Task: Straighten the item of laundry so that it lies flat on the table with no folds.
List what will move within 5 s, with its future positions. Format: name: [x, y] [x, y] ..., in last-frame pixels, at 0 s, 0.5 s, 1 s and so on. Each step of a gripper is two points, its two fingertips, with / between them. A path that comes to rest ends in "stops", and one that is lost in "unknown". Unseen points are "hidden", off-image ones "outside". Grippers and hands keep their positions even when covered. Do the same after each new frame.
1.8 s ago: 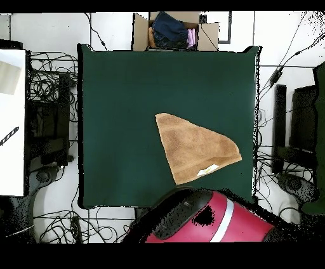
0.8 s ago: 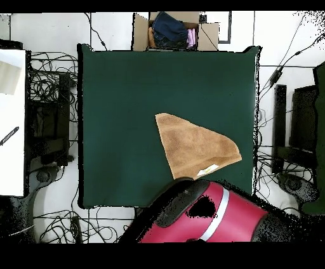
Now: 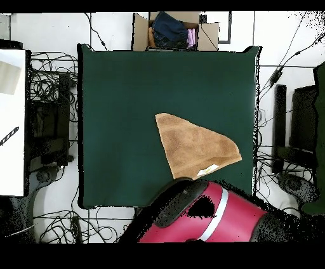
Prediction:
gripper: [166, 194]/[174, 191] [166, 194]/[174, 190] [166, 194]/[174, 190] [166, 194]/[174, 190] [166, 194]/[174, 190] [166, 194]/[174, 190] [166, 194]/[174, 190] [166, 193]/[174, 190] [167, 189]/[175, 185] [168, 184]/[176, 181] [168, 184]/[176, 180]

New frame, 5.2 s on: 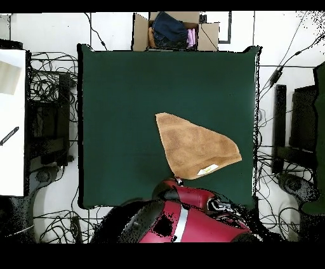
gripper: [167, 183]/[175, 180] [168, 180]/[176, 177] [169, 179]/[177, 175] [169, 177]/[177, 173] [169, 176]/[177, 172] [170, 174]/[178, 171] [170, 176]/[179, 172] [174, 177]/[183, 173] [175, 175]/[184, 172] [168, 179]/[176, 174] [168, 180]/[176, 176]

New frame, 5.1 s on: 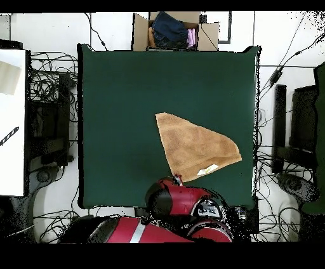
gripper: [169, 181]/[177, 176] [172, 181]/[179, 176] [173, 181]/[181, 176] [175, 183]/[182, 179] [174, 184]/[181, 180] [173, 186]/[181, 182] stops

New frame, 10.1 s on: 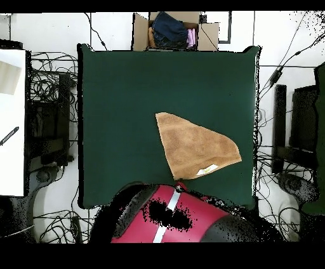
gripper: [172, 187]/[178, 181] [172, 187]/[178, 181] [172, 187]/[178, 180] [171, 186]/[177, 180] [169, 182]/[175, 176] [168, 180]/[174, 174] [169, 179]/[175, 172] [172, 177]/[179, 171] [173, 177]/[180, 171] [172, 177]/[179, 172] [167, 181]/[173, 175]

